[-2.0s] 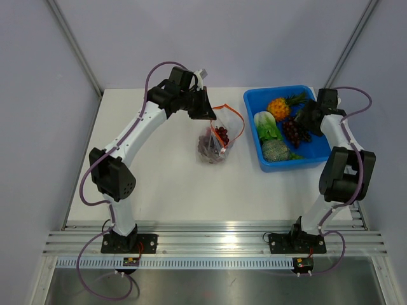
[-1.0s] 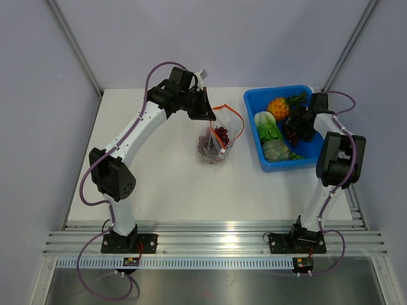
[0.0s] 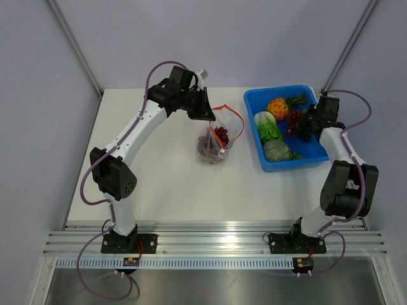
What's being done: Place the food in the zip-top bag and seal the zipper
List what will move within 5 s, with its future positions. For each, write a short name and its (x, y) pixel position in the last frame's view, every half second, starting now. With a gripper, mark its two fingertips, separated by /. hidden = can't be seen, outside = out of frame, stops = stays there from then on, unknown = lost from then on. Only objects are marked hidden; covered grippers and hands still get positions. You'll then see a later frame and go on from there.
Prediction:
red grape bunch: (294, 122) (299, 119) (295, 116) (271, 104) (232, 115) (222, 126) (221, 131) (227, 128) (224, 132) (223, 136) (223, 137)
robot's right gripper: (297, 124)/(297, 124) (302, 120)/(302, 120) (299, 119)/(299, 119) (263, 101)/(263, 101) (233, 119)/(233, 119) (224, 126)/(224, 126) (223, 130)/(223, 130) (231, 122)/(231, 122) (224, 130)/(224, 130) (222, 135)/(232, 136) (283, 103)/(300, 110)

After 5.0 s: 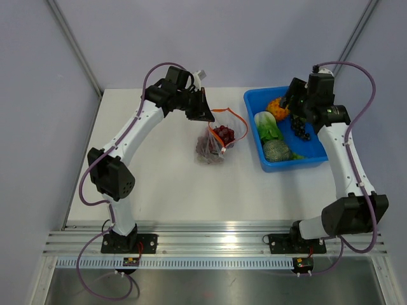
dark grape bunch with leaves: (300, 126) (300, 126) (301, 127) (300, 128) (296, 128) (295, 125) (286, 122) (259, 121) (239, 122) (228, 126) (222, 127)
robot's right gripper: (280, 102)/(296, 109) (289, 123)/(308, 129) (294, 121)/(313, 126) (290, 126)/(305, 129) (295, 126)/(299, 127) (296, 121)/(296, 121) (302, 116)/(302, 117) (261, 110)/(262, 110) (243, 117)/(244, 117) (231, 120)/(232, 120) (222, 128)/(222, 128)

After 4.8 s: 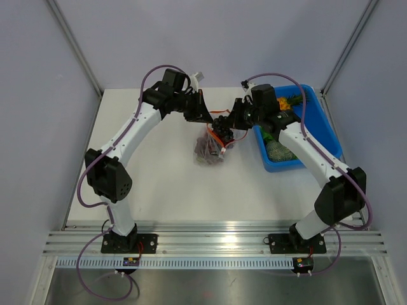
red grape bunch: (222, 139) (219, 140) (216, 140) (214, 140) (212, 139) (212, 139) (213, 137) stops
dark grape bunch with leaves: (223, 128) (220, 127) (219, 127) (221, 128) (223, 129) (225, 130) (225, 133) (224, 136) (228, 136) stops
robot's left gripper: (213, 121)/(213, 121) (213, 121)/(213, 121) (212, 120)/(212, 120) (212, 119)/(212, 119) (209, 117)/(209, 117) (209, 116)/(209, 116) (205, 114)/(205, 114) (207, 119)/(207, 119) (207, 117)/(207, 117) (207, 117)/(207, 117) (204, 116)/(204, 116)
robot's right gripper: (224, 124)/(224, 124) (215, 130)/(215, 130) (216, 130)/(227, 130) (259, 102)/(277, 106) (245, 131)/(256, 135) (238, 131)/(245, 134) (234, 126)/(234, 126) (229, 132)/(236, 134) (288, 106)/(306, 115) (298, 148)/(314, 157) (292, 152)/(294, 153)

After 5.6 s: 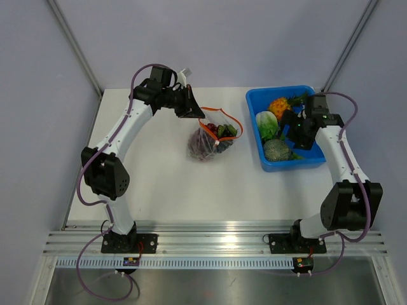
clear zip-top bag with orange zipper: (214, 134) (213, 134) (213, 134) (212, 135) (212, 136) (211, 137) (211, 138) (206, 133) stops
red grape bunch: (212, 135) (211, 135) (211, 135) (210, 136) (210, 137) (209, 137) (208, 138) (202, 136) stops
dark grape bunch with leaves: (226, 135) (225, 135) (225, 135) (224, 135) (223, 136) (222, 136) (221, 137) (215, 132) (215, 131) (213, 126) (213, 126)
blue plastic bin: (291, 128) (292, 128) (294, 127) (295, 127) (297, 126) stops
green lettuce: (269, 126) (270, 127) (271, 127) (272, 127) (274, 127) (276, 128) stops
netted green melon: (277, 151) (286, 148) (296, 146) (298, 144) (300, 143) (302, 142) stops
green grape bunch: (296, 156) hidden hidden hidden hidden hidden (324, 140) stops
robot's left gripper: (204, 116)/(204, 116) (204, 116)/(204, 116) (204, 116)/(204, 116) (204, 116)/(204, 116) (205, 118)/(205, 118) (204, 119)/(204, 119) (201, 123)/(202, 123) (185, 114)/(202, 114) (192, 110)/(192, 110) (184, 109)/(184, 109) (188, 109)/(188, 109)
robot's right gripper: (274, 138)/(293, 146) (286, 149)/(306, 156) (283, 137)/(302, 145) (280, 148)/(292, 152) (276, 116)/(292, 123) (236, 131)/(249, 132) (234, 127)/(234, 127) (224, 117)/(224, 117) (218, 111)/(223, 110) (222, 141)/(236, 136) (222, 144)/(232, 138)

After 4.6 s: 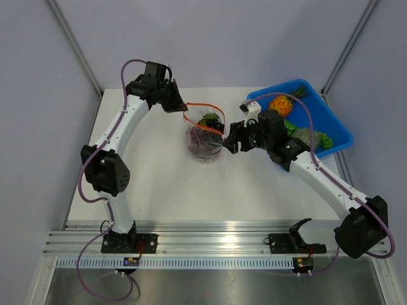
clear zip-top bag with orange zipper: (205, 132) (206, 132) (206, 132) (206, 131) (206, 132) (205, 137) (205, 139) (205, 140) (208, 144) (209, 147) (209, 147)
red grape bunch: (203, 137) (203, 137) (203, 137) (203, 135) (204, 136) (207, 144) (208, 146) (209, 149) stops
dark grape bunch with leaves: (212, 126) (214, 126) (214, 126) (215, 124) (212, 125) (204, 131) (207, 135) (209, 138) (211, 140) (214, 143) (215, 143)
robot's left gripper: (186, 109)/(186, 109) (188, 109)/(188, 109) (189, 109)/(189, 109) (189, 109)/(189, 109) (188, 111)/(188, 111) (163, 127)/(182, 126) (204, 103)/(215, 115) (226, 120)/(230, 133) (224, 124)/(228, 135) (225, 133)/(225, 133) (225, 135)/(225, 135)
robot's right gripper: (223, 144)/(235, 138) (221, 141)/(230, 136) (219, 138)/(226, 135) (225, 136)/(229, 135) (226, 133)/(227, 132) (225, 123)/(225, 123) (221, 130)/(222, 129) (223, 135)/(223, 134) (225, 135)/(226, 134) (227, 136)/(228, 132) (230, 138)/(232, 134)

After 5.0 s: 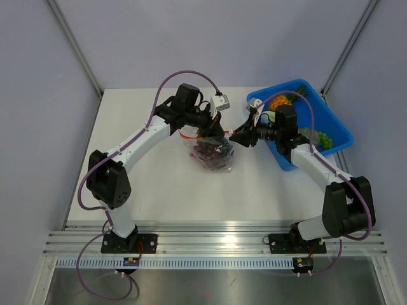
robot's left gripper: (225, 135)/(225, 135) (223, 131)/(226, 139) (233, 121)/(234, 127) (232, 131)/(231, 136) (234, 126)/(234, 133) (233, 131)/(233, 137) (231, 133)/(232, 133) (225, 134)/(225, 135) (201, 130)/(201, 131) (180, 130)/(180, 131) (177, 130)/(178, 130)
robot's right gripper: (230, 138)/(232, 133) (229, 133)/(229, 133) (228, 136)/(228, 136) (228, 136)/(228, 136) (228, 137)/(228, 137) (228, 137)/(228, 137) (229, 135)/(229, 135) (232, 133)/(232, 133) (241, 127)/(241, 127) (244, 125)/(244, 125) (243, 121)/(243, 121)

